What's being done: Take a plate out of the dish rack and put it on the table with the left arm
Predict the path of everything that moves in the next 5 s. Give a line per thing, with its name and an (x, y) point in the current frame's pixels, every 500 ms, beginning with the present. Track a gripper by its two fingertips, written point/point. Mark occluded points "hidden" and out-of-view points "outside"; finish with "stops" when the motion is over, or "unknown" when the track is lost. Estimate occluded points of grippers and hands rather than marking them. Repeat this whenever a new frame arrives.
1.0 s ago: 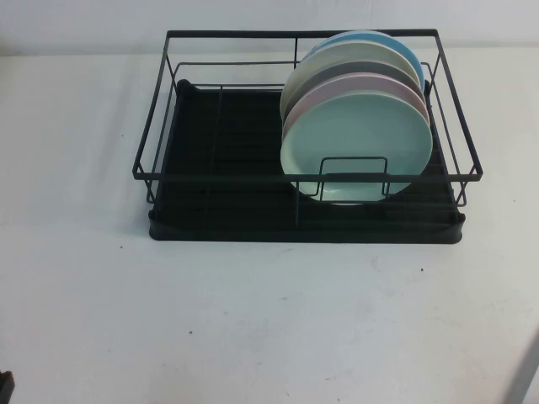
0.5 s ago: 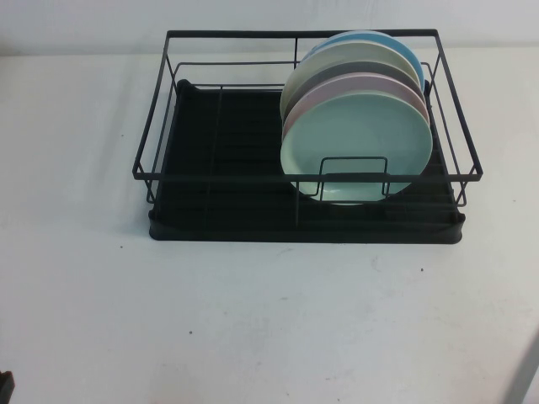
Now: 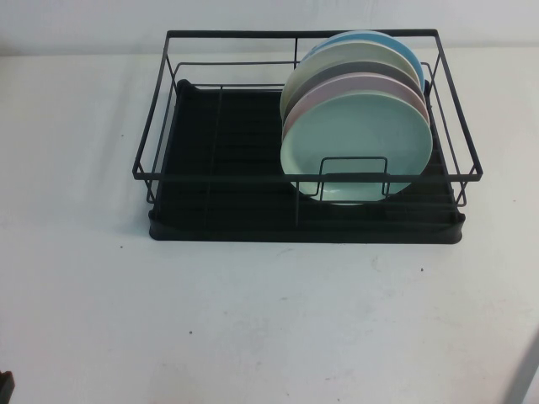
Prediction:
robot's left gripper: (4, 386)/(4, 386) (4, 386)/(4, 386) (3, 386)/(3, 386) (3, 386)/(3, 386) outside outside outside outside (199, 89)/(199, 89) (311, 107)/(320, 124) (332, 89)/(344, 114)

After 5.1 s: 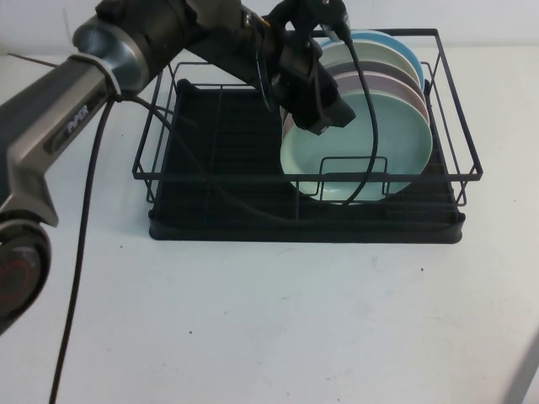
mint green plate: (356, 148) (354, 126) (342, 49) (326, 200) (308, 307) (285, 289) (278, 295) (279, 300) stops
robot's left gripper: (333, 93)/(346, 117) (336, 102)/(338, 108) outside (264, 231)/(269, 233) (273, 292)/(277, 291) (239, 273)/(246, 272) (192, 253)/(214, 254) (131, 213)/(132, 214) (65, 284)/(65, 284) (12, 358)/(13, 359) outside

